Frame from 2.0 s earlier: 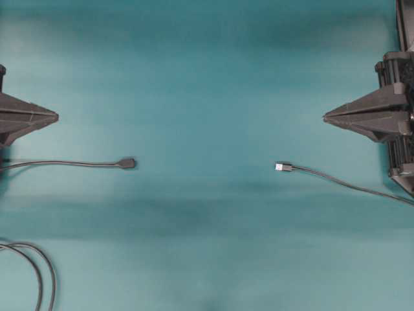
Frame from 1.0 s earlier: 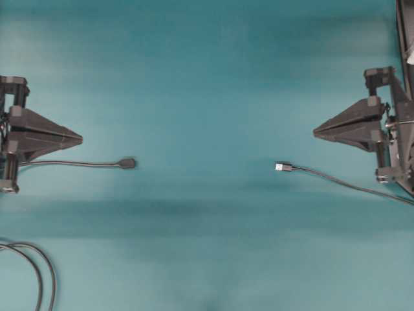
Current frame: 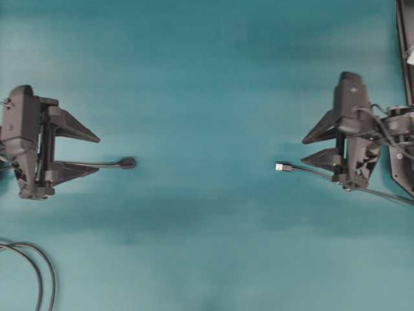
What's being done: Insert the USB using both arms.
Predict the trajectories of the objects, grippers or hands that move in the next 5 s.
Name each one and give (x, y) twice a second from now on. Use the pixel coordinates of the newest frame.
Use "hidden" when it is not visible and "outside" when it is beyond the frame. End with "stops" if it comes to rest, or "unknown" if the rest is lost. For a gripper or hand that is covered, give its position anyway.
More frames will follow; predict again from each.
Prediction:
black USB socket: (127, 163) (127, 163) (127, 163) (127, 163) (127, 163) (127, 163) (127, 163) (127, 163) (129, 164) (138, 165) (120, 163)
silver-tipped USB plug: (284, 167) (284, 167) (284, 167) (284, 167) (284, 167) (284, 166) (284, 165) (284, 165) (283, 164) (283, 162) (286, 144)
robot's left gripper: (87, 154) (96, 158) (99, 158) (103, 159) (109, 161) (118, 163) (118, 161) (119, 161) (121, 161) (132, 164) (112, 157)
robot's right gripper: (312, 148) (299, 154) (295, 162) (292, 163) (292, 165) (292, 165) (291, 166) (290, 166) (290, 166) (289, 164) (298, 146)

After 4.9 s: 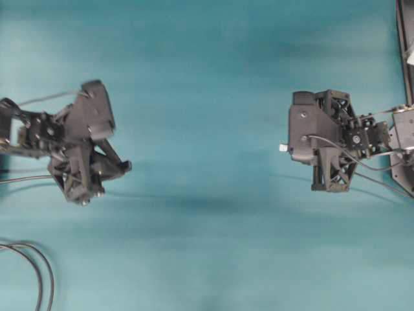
black USB socket: (124, 167) (104, 148) (109, 150) (143, 160) (163, 156) (182, 151) (199, 150) (203, 150) (204, 149) (204, 152) (204, 155)
silver-tipped USB plug: (288, 148) (281, 124) (279, 128) (285, 113) (265, 120) (244, 126) (226, 133) (219, 138) (219, 142) (219, 146) (218, 150)
robot's left gripper: (113, 163) (92, 144) (96, 143) (131, 153) (174, 134) (182, 135) (190, 140) (195, 139) (196, 139) (198, 140) (199, 141)
robot's right gripper: (298, 149) (292, 127) (291, 131) (298, 119) (267, 121) (254, 128) (241, 138) (234, 143) (233, 148) (232, 152) (226, 160)

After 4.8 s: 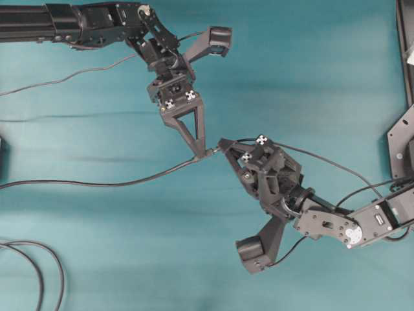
black USB socket: (204, 154) (202, 157) (204, 161) (206, 164) (209, 151) (209, 149) (205, 154) (208, 153) (207, 159) (206, 162) (206, 162)
silver-tipped USB plug: (219, 148) (216, 152) (217, 156) (221, 159) (224, 147) (223, 147) (218, 153) (221, 152) (220, 158) (219, 162) (219, 162)
robot's left gripper: (198, 141) (200, 141) (203, 143) (205, 150) (207, 129) (210, 134) (203, 149) (207, 144) (191, 147) (155, 137) (70, 122)
robot's right gripper: (230, 157) (223, 163) (227, 160) (233, 152) (246, 186) (275, 206) (295, 168) (294, 167) (298, 152) (331, 107) (358, 96)

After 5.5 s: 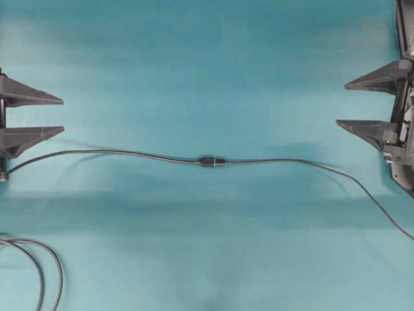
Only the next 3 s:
robot's left gripper: (47, 120) (39, 125) (36, 130) (35, 124) (36, 133) (39, 139) (42, 152)
robot's right gripper: (355, 104) (359, 100) (358, 101) (354, 113) (355, 111) (353, 117) (351, 134)

